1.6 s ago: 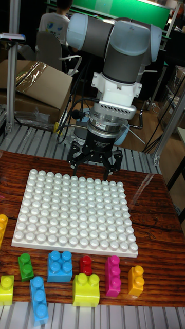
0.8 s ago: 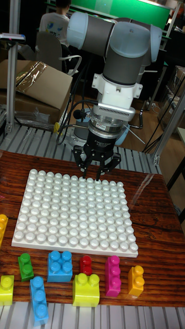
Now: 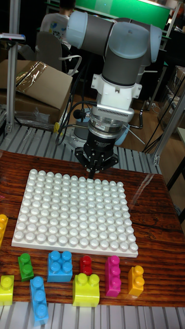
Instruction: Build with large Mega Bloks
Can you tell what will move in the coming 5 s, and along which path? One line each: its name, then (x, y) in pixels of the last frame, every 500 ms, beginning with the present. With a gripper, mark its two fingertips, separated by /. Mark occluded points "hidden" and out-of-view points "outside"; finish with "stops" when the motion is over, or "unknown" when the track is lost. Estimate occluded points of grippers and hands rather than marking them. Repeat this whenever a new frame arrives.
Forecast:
black two-finger gripper: (90, 178)/(92, 178) (89, 178)/(92, 179) (89, 179)/(91, 179) (88, 179)/(91, 179) (87, 180)/(89, 180) (86, 181)/(88, 182) (83, 182)/(86, 183) (74, 183)/(83, 184) (68, 185)/(74, 185) (62, 186)/(66, 187) (54, 188)/(57, 189)

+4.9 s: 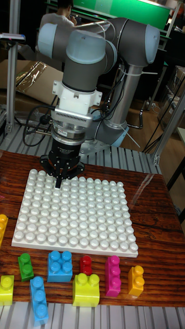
black two-finger gripper: (57, 187)/(59, 188) (42, 191)/(49, 191) (28, 194)/(38, 195) (19, 197)/(30, 197) (16, 198)/(19, 198) (19, 199)/(22, 199) (15, 203)/(20, 203) (8, 209)/(15, 209) (1, 215)/(10, 215) (0, 217)/(8, 217) (0, 218)/(8, 219)

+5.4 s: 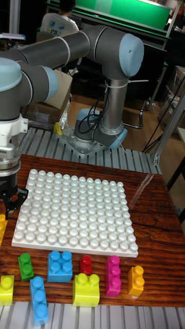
long yellow four-stud block: (1, 232) (0, 233) (0, 233) (0, 233) (0, 233) (0, 234) (0, 234) (0, 233) (0, 230) (0, 228) (7, 223)
black two-finger gripper: (0, 219)/(7, 220) (0, 225)/(5, 225) (0, 230)/(4, 231) (0, 232)/(4, 233) (0, 233)/(4, 234) (0, 234)/(3, 235) (0, 235)/(2, 236) (0, 234)/(1, 235) (0, 229)/(2, 230) (0, 225)/(3, 226) (5, 221)/(12, 222)

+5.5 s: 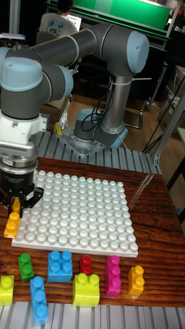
long yellow four-stud block: (14, 218) (18, 219) (20, 219) (20, 220) (20, 220) (20, 221) (21, 221) (20, 222) (20, 224) (20, 225) (21, 223)
black two-finger gripper: (9, 217)/(21, 217) (13, 217)/(25, 218) (15, 218)/(27, 219) (15, 218)/(26, 219) (15, 219)/(27, 220) (16, 219)/(27, 220) (16, 220)/(27, 221) (16, 221)/(27, 222) (15, 222)/(26, 224) (15, 223)/(27, 225) (15, 222)/(29, 223)

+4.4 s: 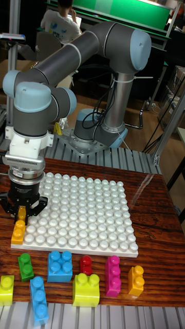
black two-finger gripper: (15, 223)/(26, 225) (15, 222)/(28, 223) (14, 221)/(28, 221) (13, 219)/(28, 219) (9, 221)/(22, 221) (4, 225)/(13, 226) (0, 230)/(5, 230) (0, 234)/(0, 234) (0, 238)/(0, 239) (0, 243)/(0, 244) (0, 247)/(0, 249)

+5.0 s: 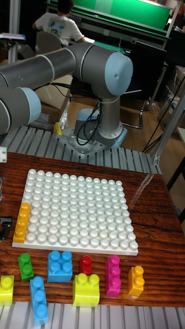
orange curved block: hidden hidden hidden hidden hidden hidden hidden hidden (2, 233) (10, 223) (16, 223)
black two-finger gripper: (0, 247)/(0, 249) (0, 251)/(0, 253) (0, 254)/(0, 256) (0, 259)/(0, 261) (0, 263)/(0, 265) (0, 261)/(0, 264) (0, 260)/(0, 262) (0, 245)/(5, 247) (0, 230)/(12, 233) (0, 221)/(25, 223) (5, 220)/(31, 223)

